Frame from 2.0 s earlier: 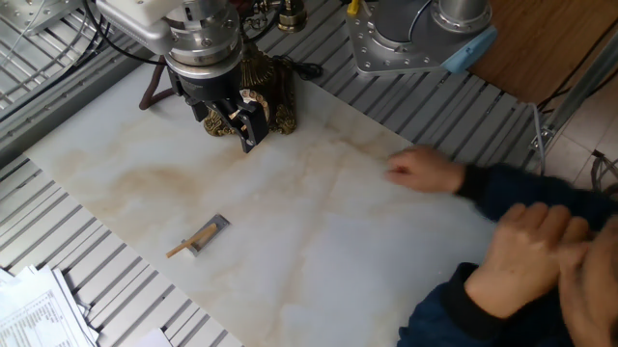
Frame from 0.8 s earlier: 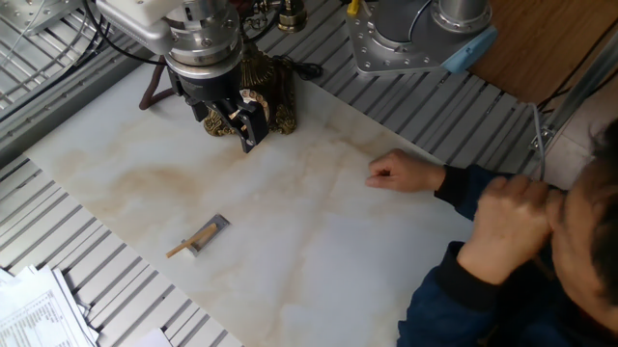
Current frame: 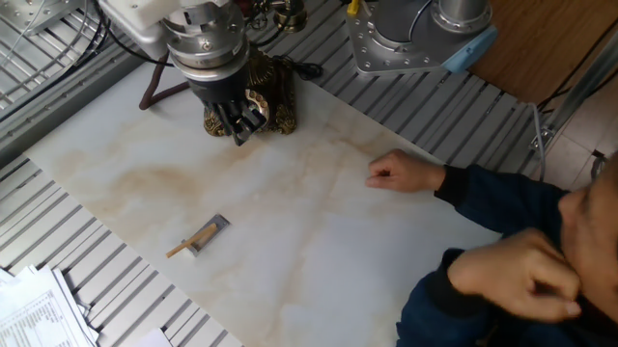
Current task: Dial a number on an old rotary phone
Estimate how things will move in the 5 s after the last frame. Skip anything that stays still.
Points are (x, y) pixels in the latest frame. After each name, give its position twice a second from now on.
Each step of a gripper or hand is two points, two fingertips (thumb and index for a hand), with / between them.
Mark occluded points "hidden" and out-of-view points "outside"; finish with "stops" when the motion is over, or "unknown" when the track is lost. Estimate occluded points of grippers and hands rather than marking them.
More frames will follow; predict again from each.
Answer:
human hand on the left: (366, 181)/(372, 173) (366, 181)/(372, 173) (365, 182)/(372, 173) (365, 182)/(372, 173) (365, 182)/(372, 173) (365, 182)/(372, 173) (365, 182)/(372, 173) (368, 46)/(368, 13) outside outside (222, 6)/(212, 10)
human hand on the right: (579, 309)/(558, 295) (580, 274)/(568, 254) (578, 262)/(570, 246) (577, 259)/(569, 243) (576, 252)/(568, 236) (575, 246)/(567, 229) (575, 245)/(567, 229) (567, 261)/(557, 246) (541, 259)/(529, 244) (515, 256)/(500, 242) (508, 261)/(491, 246)
gripper: (238, 134)/(237, 133) (240, 133)/(239, 132) (230, 138)/(229, 137) (218, 145)/(217, 144) (223, 150)/(222, 149) (208, 162)/(207, 161) (194, 171)/(193, 170) (200, 167)/(199, 165) (202, 177)/(191, 164) (181, 199)/(168, 185) (174, 214)/(162, 201)

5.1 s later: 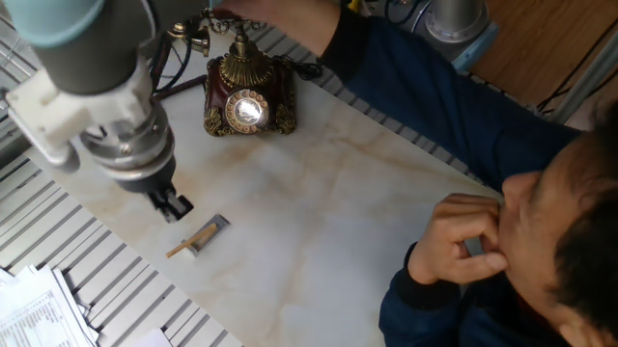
human hand on the left: (222, 6)/(212, 10) (220, 26)/(218, 12) (216, 40)/(211, 12) (214, 51)/(203, 11) (215, 57)/(196, 16) (216, 58)/(193, 22) (217, 58)/(195, 21) (218, 57)/(198, 21) (219, 57)/(201, 20) (220, 56)/(205, 19) (282, 136)/(272, 126)
human hand on the right: (507, 262)/(491, 247) (504, 268)/(491, 252) (502, 269)/(490, 254) (493, 240)/(482, 237) (487, 204)/(471, 215) (490, 191)/(463, 202) (488, 188)/(461, 200) (487, 187)/(460, 199) (486, 185)/(460, 198) stops
gripper: (174, 214)/(161, 201) (171, 226)/(158, 213) (174, 231)/(161, 217) (175, 244)/(161, 231) (175, 255)/(162, 242) (176, 261)/(162, 249) (175, 264)/(162, 251) (169, 258)/(155, 246) (160, 261)/(147, 248) (160, 266)/(148, 253) (170, 267)/(158, 255)

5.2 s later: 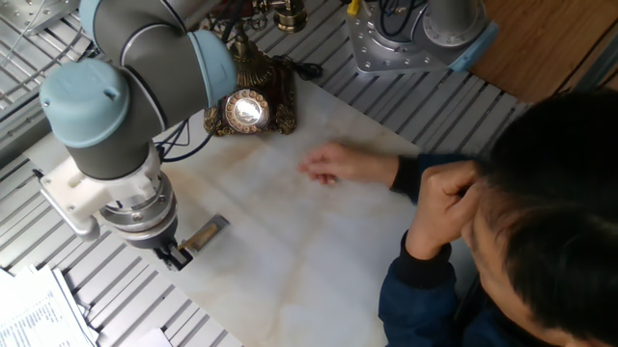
wooden stick: (192, 240) (192, 240) (192, 240) (192, 240) (192, 241) (192, 242) (187, 238) (176, 229) (160, 209) (167, 184) (181, 171)
human hand on the left: (307, 168)/(298, 169) (311, 171)/(301, 172) (311, 173)/(300, 173) (311, 172)/(300, 173) (311, 172)/(300, 173) (311, 172)/(300, 173) (311, 171)/(301, 172) (312, 162)/(304, 159) (293, 101)/(291, 82) (257, 63)/(260, 39) (243, 59)/(251, 38)
human hand on the right: (482, 183)/(462, 193) (486, 180)/(465, 189) (486, 180)/(466, 188) (487, 180)/(467, 188) (491, 176)/(471, 186) (492, 176)/(473, 184) (494, 178)/(477, 184) (497, 180)/(483, 183) (495, 178)/(482, 182) (482, 170)/(471, 176) (474, 164)/(463, 171)
gripper: (174, 267)/(162, 254) (178, 264)/(166, 252) (181, 261)/(171, 250) (183, 260)/(173, 249) (183, 259)/(175, 251) (181, 257)/(179, 256) (181, 256)/(181, 255) (168, 245)/(167, 244) (149, 222)/(148, 222) (156, 201)/(155, 201) (181, 183)/(180, 183)

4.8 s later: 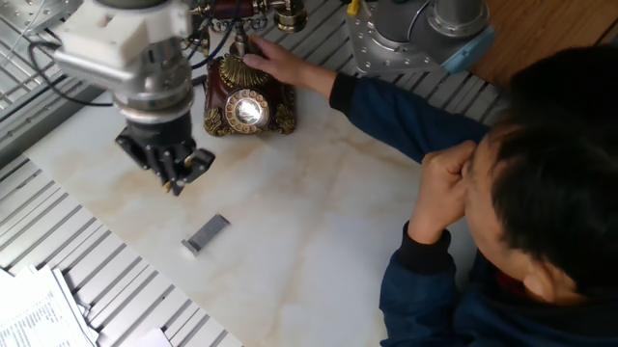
wooden stick: (181, 172) (183, 169) (187, 167) (193, 157) (202, 138) (211, 119) (208, 109) (210, 109) (219, 106) (225, 107) (229, 107)
gripper: (173, 190)/(172, 189) (183, 180)/(182, 180) (186, 182)/(185, 181) (184, 181)/(183, 181) (197, 155)/(196, 155) (207, 137)/(206, 136) (200, 127)/(199, 127) (203, 127)/(202, 127) (215, 125)/(214, 125) (223, 127)/(222, 127) (223, 127)/(222, 126)

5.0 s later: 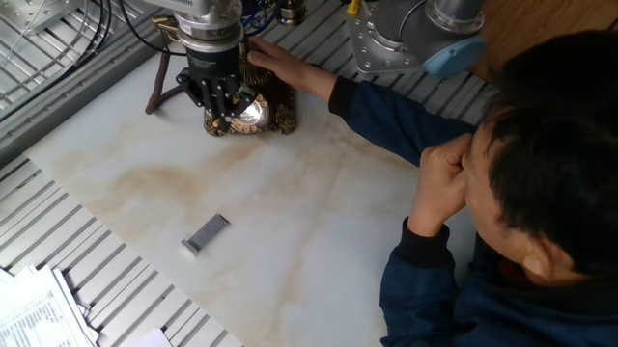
wooden stick: (229, 107) (230, 105) (235, 102) (239, 101) (240, 100) (239, 101) (238, 103) (237, 103) (241, 102) stops
gripper: (223, 127)/(222, 126) (224, 125)/(223, 125) (230, 118)/(229, 117) stops

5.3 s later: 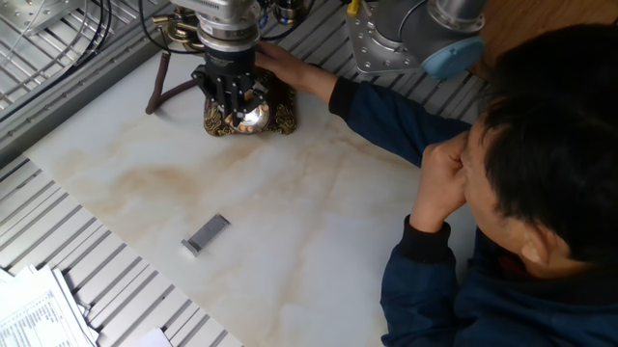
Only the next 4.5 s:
wooden stick: (242, 103) (244, 104) (244, 105) (245, 108) (246, 111) (246, 114) (245, 124) (240, 124) (237, 119) (237, 109)
human hand on the left: (252, 57)/(256, 42) (254, 57)/(257, 42) (256, 58)/(258, 42) (256, 60)/(259, 43) (258, 67)/(261, 45) (259, 70)/(262, 47) (260, 73)/(263, 52) (257, 71)/(261, 46) (254, 68)/(260, 42) (253, 67)/(261, 40)
gripper: (234, 120)/(232, 120) (236, 120)/(235, 119) (237, 122)/(236, 121) (237, 126)/(236, 125) (238, 129)/(237, 129) (238, 133)/(237, 132) (239, 142)/(238, 142) (234, 150)/(233, 149) (229, 140)/(228, 140) (228, 124)/(227, 123)

